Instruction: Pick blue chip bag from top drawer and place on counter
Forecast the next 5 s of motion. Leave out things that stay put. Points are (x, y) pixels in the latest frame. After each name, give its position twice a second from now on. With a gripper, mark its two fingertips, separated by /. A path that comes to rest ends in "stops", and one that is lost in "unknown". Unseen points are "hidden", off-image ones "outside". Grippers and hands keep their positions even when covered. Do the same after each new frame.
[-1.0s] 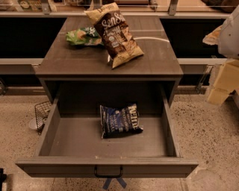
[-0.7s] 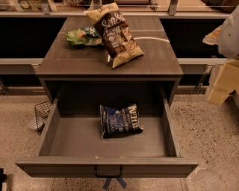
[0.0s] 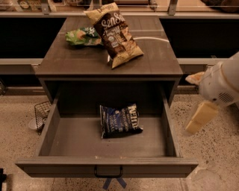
blue chip bag: (120, 121) (120, 121) (120, 121) (120, 121) (120, 121) (119, 123) (119, 125) (126, 122) (136, 115) (149, 99) (160, 79)
robot gripper: (186, 134)/(186, 79) (166, 138)/(165, 89) (146, 143)/(143, 100) (132, 145)/(129, 102) (119, 145)/(116, 103) (114, 139)/(111, 112) (108, 133)/(107, 120) (116, 126)/(115, 117) (130, 115)/(129, 109) (143, 98)/(143, 92) (155, 75)/(156, 69)

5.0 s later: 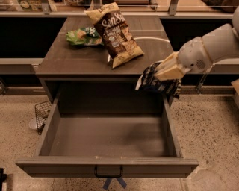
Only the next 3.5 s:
blue chip bag: (160, 79) (158, 51) (154, 33) (150, 27) (145, 29) (147, 32) stops
robot gripper: (155, 75)/(156, 69) (153, 47)/(154, 41) (149, 29)/(151, 23) (144, 24)/(146, 18) (137, 25)/(140, 19) (137, 27)/(140, 22) (139, 33)/(144, 20) (144, 41)/(151, 17)

